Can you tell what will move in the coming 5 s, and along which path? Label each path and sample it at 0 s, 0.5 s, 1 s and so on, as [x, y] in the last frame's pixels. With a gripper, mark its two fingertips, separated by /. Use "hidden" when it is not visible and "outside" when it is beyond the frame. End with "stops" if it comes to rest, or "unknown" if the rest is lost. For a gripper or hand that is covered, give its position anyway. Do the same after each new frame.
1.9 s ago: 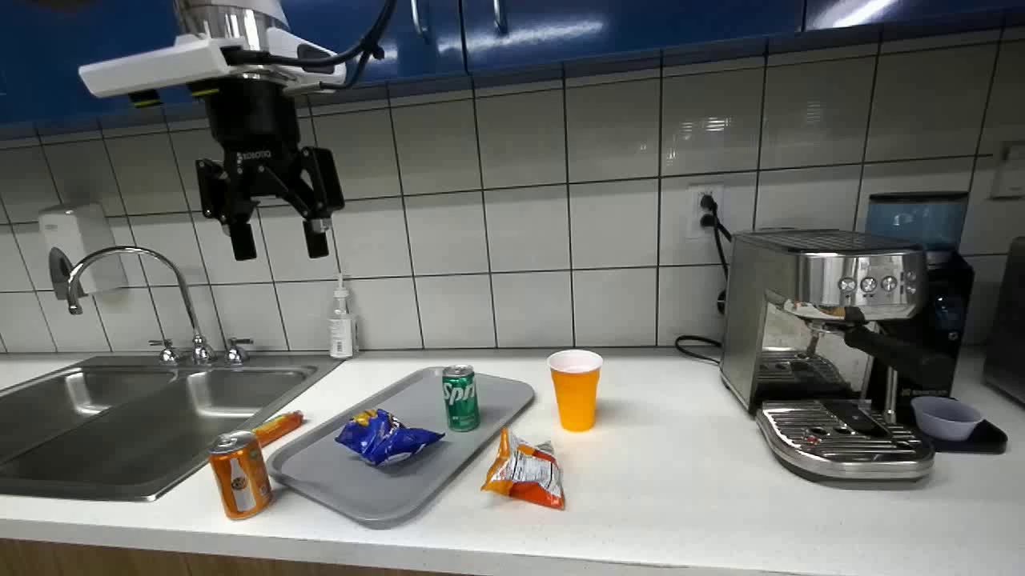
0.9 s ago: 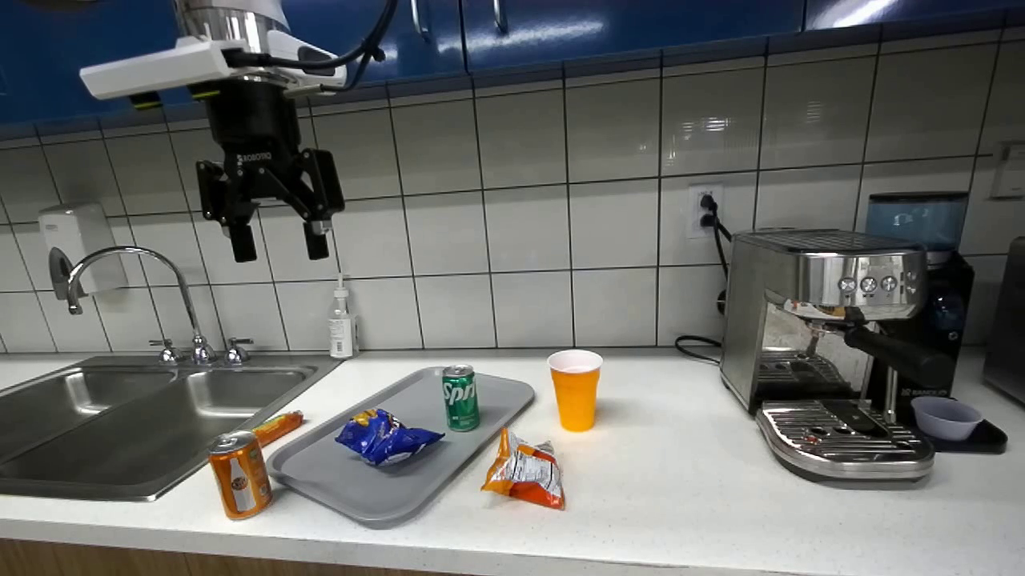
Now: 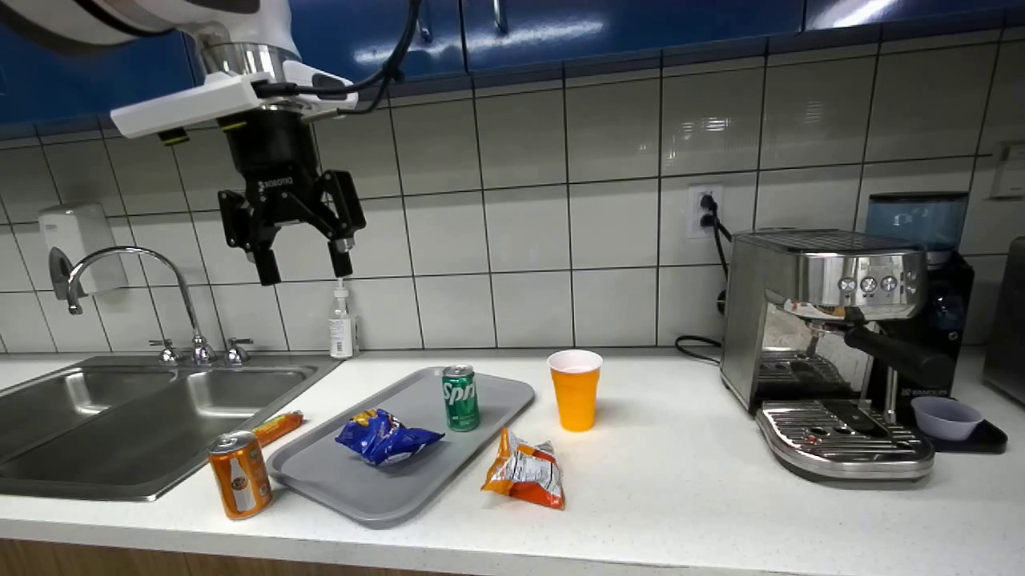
gripper: [345, 275]/[276, 284] [369, 279]/[300, 293] [386, 292]/[320, 308] [399, 312]/[335, 329] [402, 340]/[340, 358] [402, 358]/[337, 377] [396, 372]/[328, 393] [394, 384]/[328, 408] [397, 395]/[336, 419] [399, 399]/[342, 423] [402, 402]/[349, 425]

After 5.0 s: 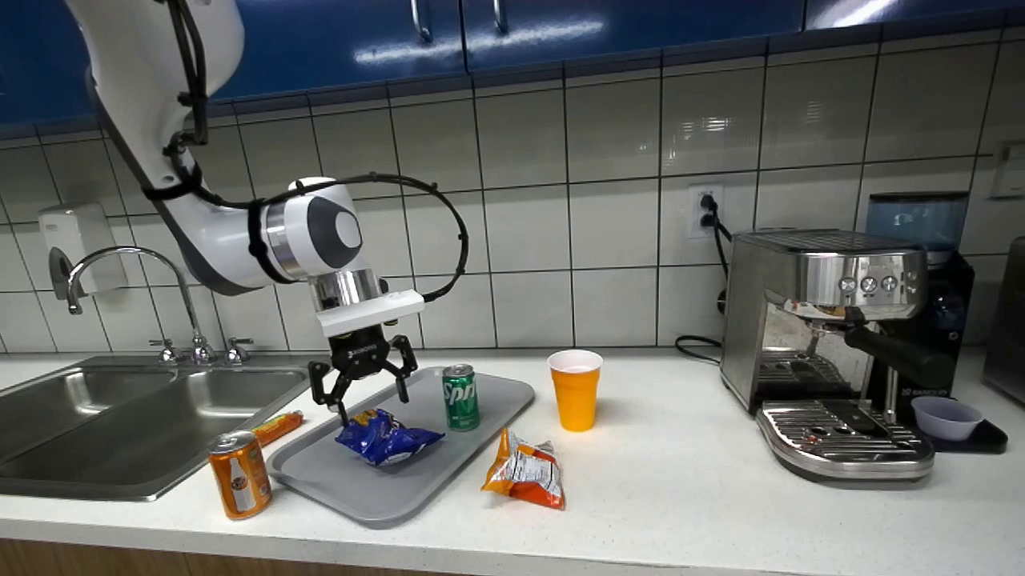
blue chip bag: [386, 438] [386, 438] [386, 438] [390, 437] [394, 435] [389, 423] [383, 410] [369, 398] [352, 386] [347, 378] [339, 375]
gripper: [402, 402]/[349, 425] [409, 401]/[358, 423] [413, 403]/[363, 425] [405, 416]/[382, 426] [396, 422]/[395, 422] [394, 418]/[394, 418] [391, 398]/[390, 398] [369, 389]/[368, 389] [354, 374]/[353, 374] [350, 366]/[349, 367] [340, 364]/[340, 365]

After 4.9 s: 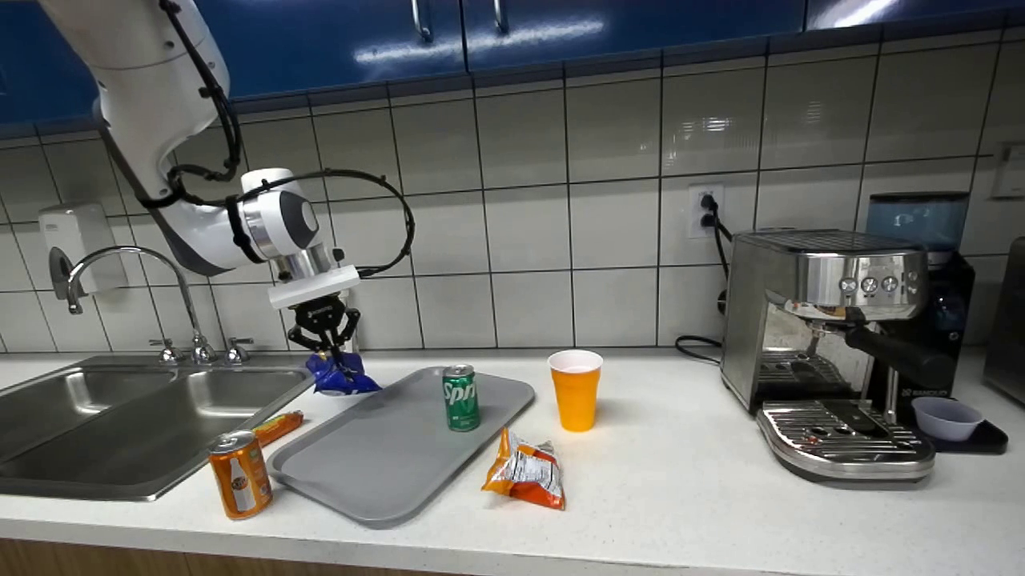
gripper: [341, 364]/[341, 364] [340, 372]/[339, 373] [348, 371]/[337, 375] [361, 357]/[327, 372] [367, 339]/[323, 357] [381, 332]/[334, 349] [406, 324]/[358, 340] [428, 323]/[379, 338] [450, 331]/[402, 343] [456, 350]/[408, 356] [463, 366]/[417, 370]

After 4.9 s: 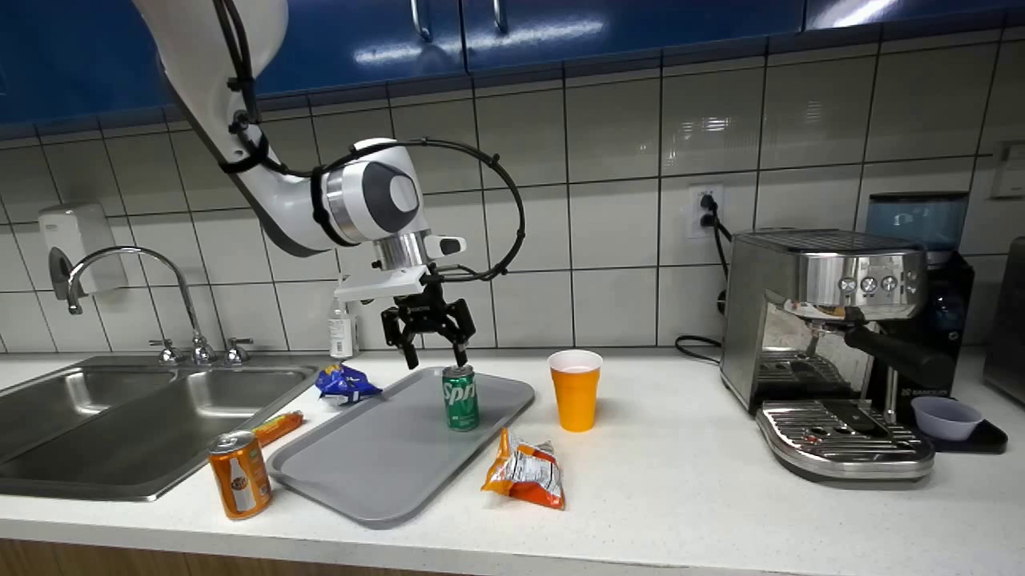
green Sprite can: [460, 398] [460, 398] [460, 398] [460, 398] [458, 397] [457, 392] [454, 378] [458, 370] [474, 370] [510, 379] [548, 388]
gripper: [462, 364]/[416, 368] [470, 373]/[425, 376] [475, 377]/[432, 378] [480, 379]/[438, 379] [476, 384]/[448, 384] [475, 381]/[447, 381] [472, 365]/[444, 365] [475, 356]/[446, 355] [494, 356]/[462, 354] [532, 364]/[498, 360] [574, 373]/[538, 369]

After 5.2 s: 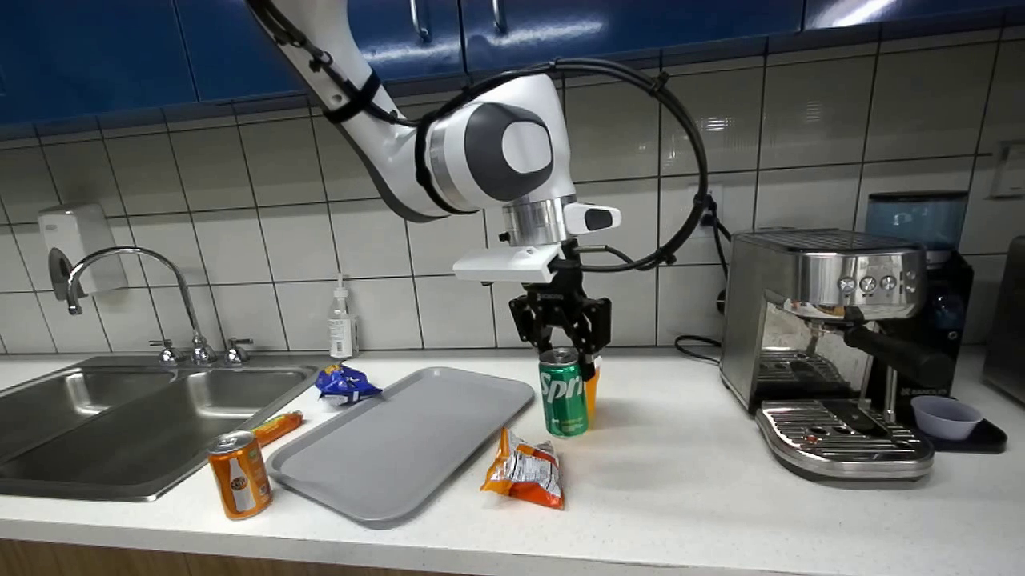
green Sprite can: [564, 392] [596, 412] [618, 426] [627, 436] [631, 441] [633, 445] stops
gripper: [589, 379]/[551, 373] [621, 398]/[582, 392] [644, 413]/[606, 406] [654, 425]/[616, 418] [658, 427]/[618, 419] [670, 412]/[615, 402] [672, 388]/[617, 379] [654, 354]/[602, 350] [628, 347]/[580, 343] [618, 360]/[572, 354] [617, 377]/[571, 370]

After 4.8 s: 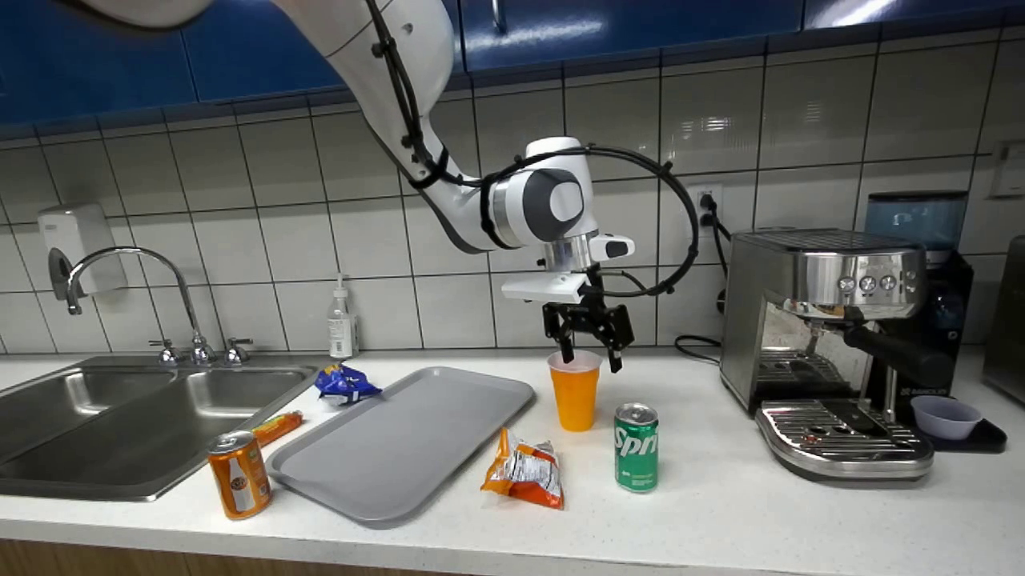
orange plastic cup: [575, 389] [575, 389] [575, 387] [573, 384] [552, 367] [530, 350] [489, 354] [467, 371] [457, 387] stops
gripper: [617, 371]/[571, 364] [615, 383]/[574, 376] [602, 386]/[588, 383] [595, 375]/[593, 374] [589, 355]/[587, 354] [552, 340]/[550, 339] [506, 342]/[504, 341] [479, 356]/[477, 356] [475, 377]/[473, 377] [483, 381]/[466, 377] [491, 370]/[455, 360]

